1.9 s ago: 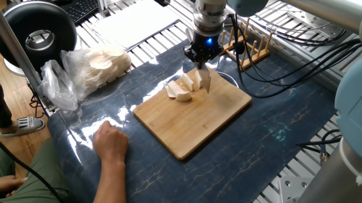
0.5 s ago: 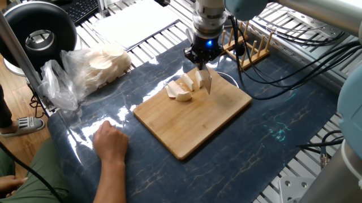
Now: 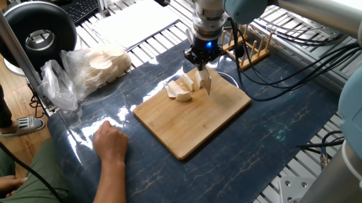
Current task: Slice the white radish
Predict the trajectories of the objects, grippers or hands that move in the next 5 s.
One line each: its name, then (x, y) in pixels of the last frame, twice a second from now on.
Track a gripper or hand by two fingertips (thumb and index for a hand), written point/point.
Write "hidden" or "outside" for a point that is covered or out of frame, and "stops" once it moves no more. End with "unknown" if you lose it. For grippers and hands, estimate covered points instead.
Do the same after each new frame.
steel cleaver: (201, 70) (201, 71) (200, 72) (199, 71) (198, 71) (197, 69) (196, 66) (195, 63) (192, 54) (188, 46) (187, 41)
empty clear plastic bag: (58, 89) (58, 89) (58, 89) (58, 89) (58, 89) (58, 89) (58, 89) (58, 89) (58, 89) (58, 89) (56, 98)
human hand on the left: (27, 179)/(20, 188) (27, 179)/(20, 188) (27, 179)/(20, 188) (27, 179)/(20, 188) (27, 179)/(20, 188) (27, 179)/(20, 188) (28, 178)/(20, 188) (28, 178)/(20, 188) (23, 184)/(18, 188) (19, 189)/(15, 188) (23, 179)/(19, 174)
human hand on the right: (100, 127)/(107, 121) (100, 127)/(107, 121) (100, 127)/(107, 121) (100, 127)/(107, 121) (100, 127)/(107, 121) (100, 128)/(108, 121) (100, 128)/(108, 122) (100, 128)/(108, 122) (85, 130)/(95, 125) (69, 133)/(81, 128) (52, 138)/(64, 133)
gripper: (200, 69)/(201, 69) (199, 69)/(199, 69) (196, 70)/(197, 70) (195, 70)/(195, 70) (196, 70)/(196, 70) (197, 69)/(197, 68) (195, 67)/(195, 67) (193, 65)/(193, 65) (189, 56)/(189, 56) (190, 48)/(190, 48) (187, 45)/(188, 45)

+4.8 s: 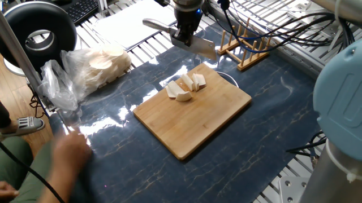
steel cleaver: (187, 41) (189, 41) (191, 41) (191, 41) (191, 40) (191, 40) (200, 34) (217, 27) (218, 32) (199, 44) (192, 43)
empty clear plastic bag: (58, 89) (53, 112) (49, 136) (46, 139) (41, 138) (39, 140) (41, 145) (41, 144) (65, 133) (81, 128) (87, 129)
human hand on the left: (16, 192)/(13, 188) (32, 158)/(29, 151) (47, 125)/(44, 114) (41, 120)/(41, 110) (27, 127)/(27, 120) (13, 141)/(12, 135) (12, 143)/(12, 137) (12, 137)/(12, 132) (41, 118)/(42, 109) (65, 113)/(63, 103) (74, 113)/(72, 104)
human hand on the right: (60, 134)/(74, 130) (39, 144)/(51, 138) (19, 154)/(28, 145) (17, 153)/(29, 147) (21, 145)/(36, 137) (36, 138)/(54, 127) (46, 138)/(66, 128) (46, 137)/(66, 129) (63, 132)/(75, 124) (98, 127)/(106, 122) (111, 135)/(118, 131)
gripper: (188, 45)/(188, 45) (188, 44)/(188, 44) (191, 45)/(191, 44) (192, 45)/(192, 45) (192, 43)/(192, 43) (191, 43)/(191, 43) (196, 40)/(197, 40) (219, 31)/(219, 31) (219, 39)/(219, 39) (197, 49)/(198, 49) (193, 48)/(193, 48)

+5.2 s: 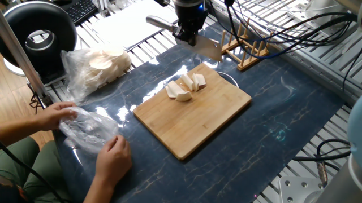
steel cleaver: (191, 41) (190, 39) (188, 38) (190, 35) (204, 27) (218, 19) (227, 16) (232, 16) (236, 17) (232, 21) (229, 25)
human hand on the left: (76, 114)/(75, 105) (76, 115)/(74, 106) (75, 117)/(73, 106) (75, 117)/(72, 107) (75, 118)/(73, 107) (75, 118)/(73, 107) (75, 118)/(73, 108) (76, 119)/(74, 108) (76, 119)/(75, 109) (73, 118)/(79, 108) (58, 127)/(67, 113)
human hand on the right: (114, 139)/(120, 135) (111, 138)/(118, 135) (108, 138)/(115, 135) (107, 138)/(114, 135) (106, 139)/(113, 135) (105, 139)/(113, 135) (104, 140)/(112, 135) (104, 140)/(112, 136) (103, 140)/(111, 136) (101, 140)/(109, 135) (102, 137)/(109, 135)
gripper: (192, 45)/(193, 45) (189, 49)/(189, 49) (184, 50)/(184, 50) (191, 33)/(191, 33) (211, 18)/(211, 18) (219, 22)/(220, 22) (230, 19)/(230, 19) (237, 17)/(237, 17) (235, 20)/(235, 20) (231, 25)/(231, 25) (228, 31)/(229, 31)

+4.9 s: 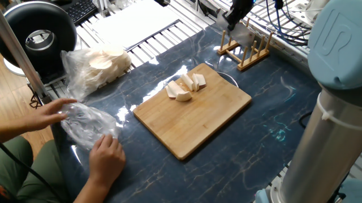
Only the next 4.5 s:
steel cleaver: (229, 25) (228, 27) (231, 30) (234, 35) (238, 40) (240, 43) (240, 45) stops
empty clear plastic bag: (89, 125) (88, 124) (84, 115) stops
human hand on the left: (66, 116)/(76, 101) (27, 171)/(28, 161) (22, 182)/(25, 175) (21, 185)/(24, 178) stops
human hand on the right: (102, 136)/(110, 135) (100, 137)/(106, 136) (77, 135)/(84, 128) (71, 133)/(79, 126) (69, 132)/(78, 127) stops
gripper: (229, 30)/(229, 30) (227, 34)/(228, 34) (228, 36)/(228, 36) (235, 40)/(235, 40) (237, 43)/(237, 43) (237, 46)/(237, 46) (237, 48)/(238, 48) (238, 52)/(245, 48) (239, 46)/(246, 41) (244, 35)/(250, 30)

